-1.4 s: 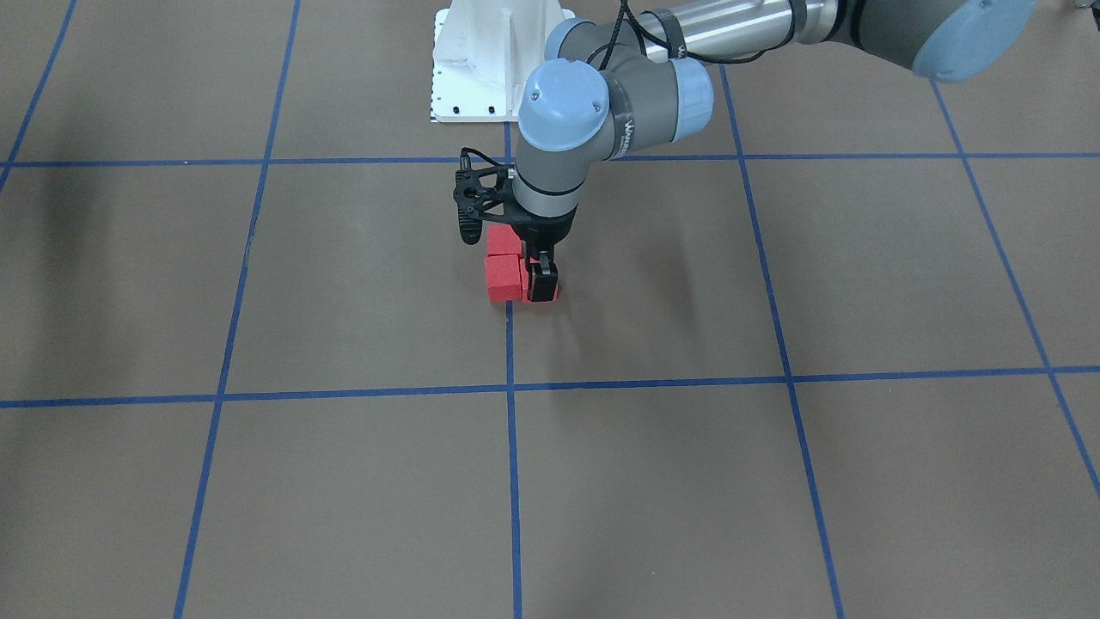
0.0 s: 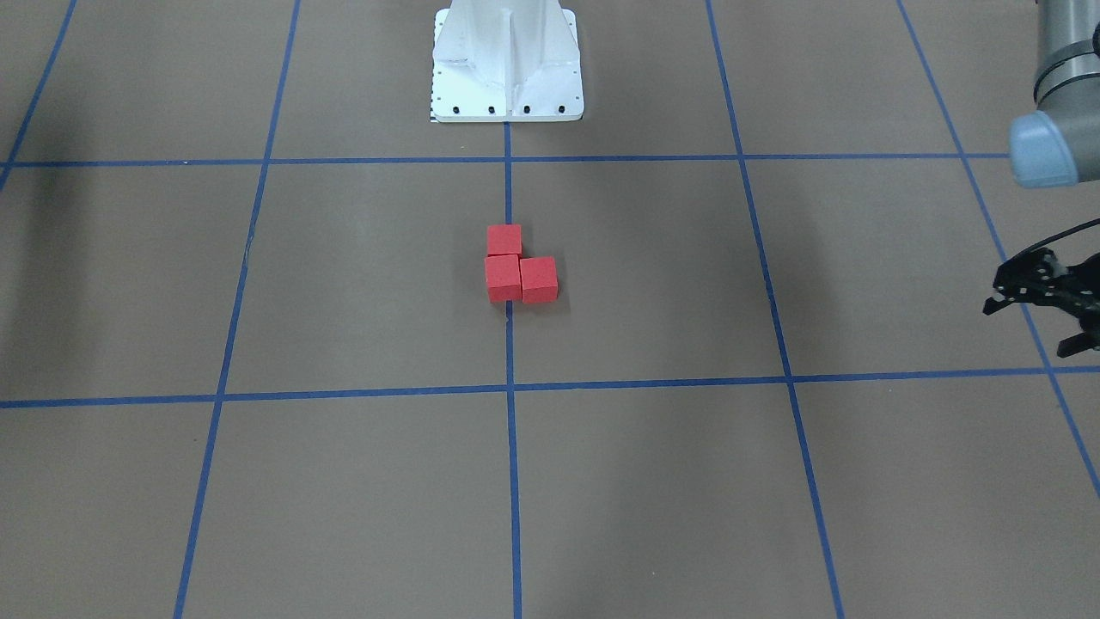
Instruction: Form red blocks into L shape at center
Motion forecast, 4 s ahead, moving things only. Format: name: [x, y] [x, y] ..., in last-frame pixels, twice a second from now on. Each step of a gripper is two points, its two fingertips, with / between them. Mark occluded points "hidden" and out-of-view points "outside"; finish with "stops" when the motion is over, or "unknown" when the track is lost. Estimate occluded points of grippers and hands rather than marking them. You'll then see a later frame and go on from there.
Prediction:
robot's left gripper: [1053, 350]/[986, 310] outside outside outside stops

